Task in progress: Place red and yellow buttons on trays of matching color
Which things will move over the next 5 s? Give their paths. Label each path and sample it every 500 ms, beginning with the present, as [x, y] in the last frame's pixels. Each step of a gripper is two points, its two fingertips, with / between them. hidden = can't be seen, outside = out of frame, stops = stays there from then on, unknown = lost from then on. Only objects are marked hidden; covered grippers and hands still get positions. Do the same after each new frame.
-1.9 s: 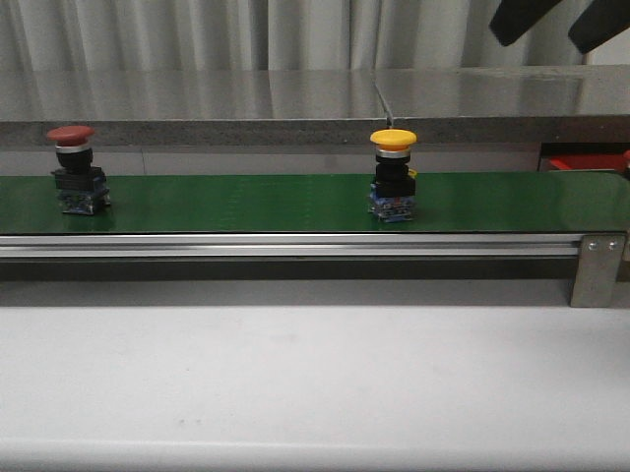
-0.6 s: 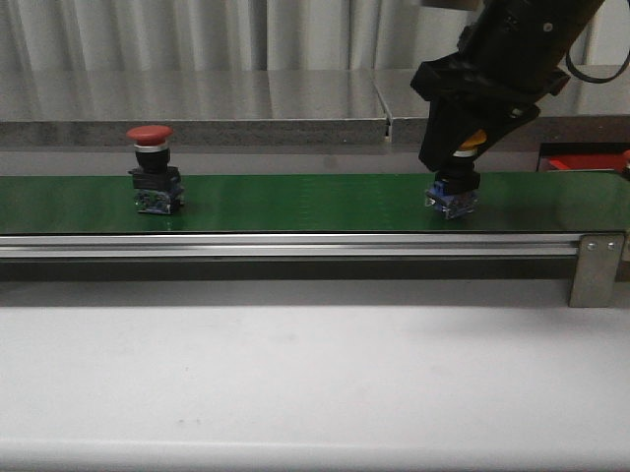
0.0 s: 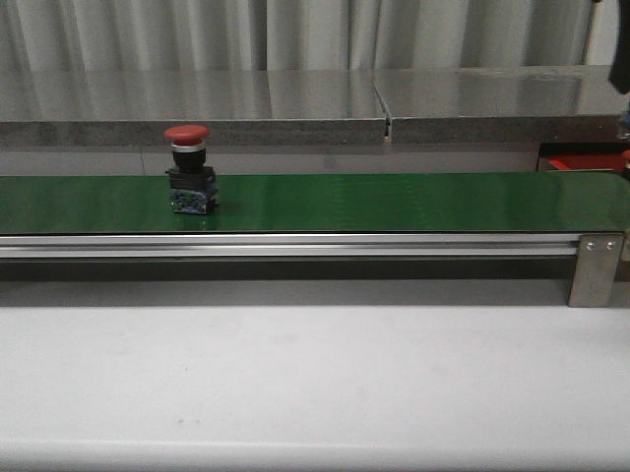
red push button: [191, 170] [220, 170] [249, 170] [281, 170] [310, 169] [342, 169] [375, 168] [408, 168] [439, 167] [464, 165] [597, 97]
robot's right gripper: [606, 78]/outside outside outside outside outside outside [616, 31]/outside [475, 85]/[535, 83] [421, 130]/[473, 127] [430, 150]/[461, 148] [571, 49]/[608, 50]

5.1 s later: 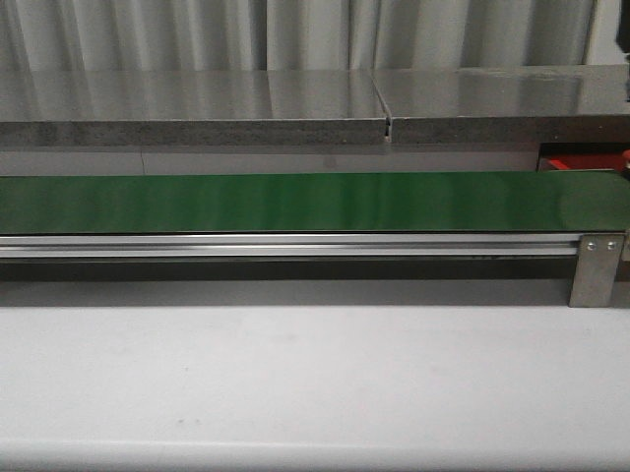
robot's right gripper: [616, 41]/outside outside outside outside outside outside outside outside outside outside outside

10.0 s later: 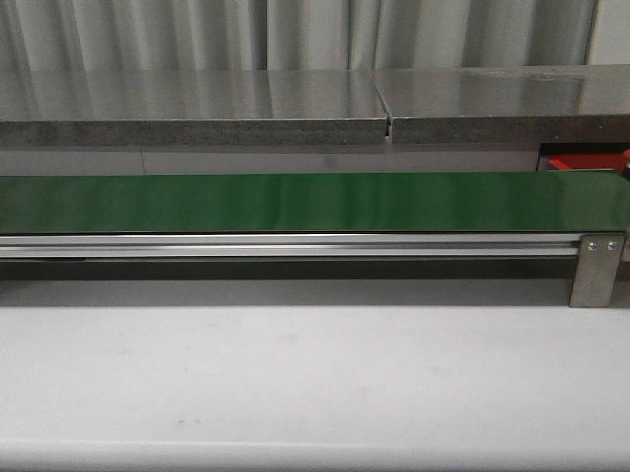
red push button: hidden hidden hidden hidden hidden hidden [2, 186] [10, 176] [38, 174] [68, 174] [98, 174]

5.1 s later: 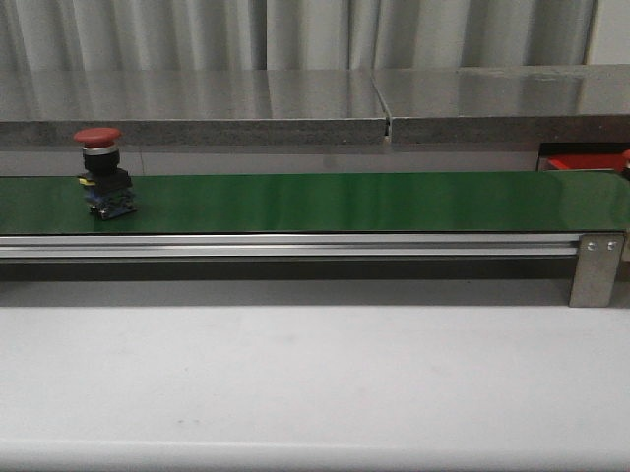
red push button: [104, 174] [139, 173] [170, 173] [199, 173] [229, 173] [260, 172] [291, 172] [323, 172] [355, 172] [386, 171] [418, 171]
yellow push button: hidden hidden hidden hidden hidden hidden [0, 187] [5, 177] [22, 170] [50, 169] [78, 168]

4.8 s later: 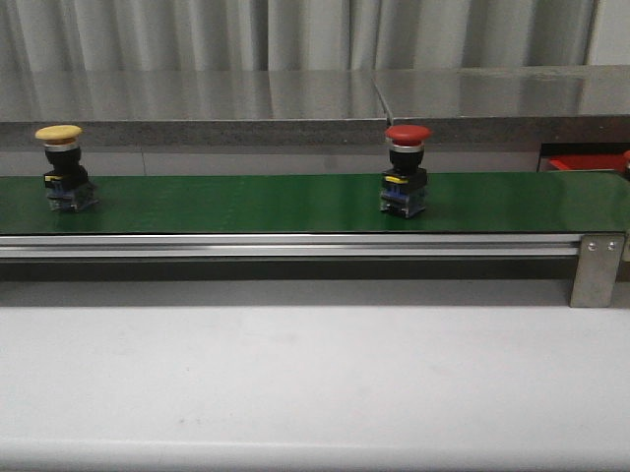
red push button: [405, 171] [437, 171] [470, 171] [502, 170] [535, 170] [575, 141] hidden hidden hidden hidden hidden
yellow push button: [66, 168] [95, 168] [125, 168] [155, 168] [185, 167] [215, 167] [244, 167] [274, 166] [304, 166] [334, 166] [365, 165]
robot's right gripper: outside outside outside [564, 91]/[628, 91] [515, 130]/[571, 129] [521, 145]/[553, 144] outside outside outside outside outside

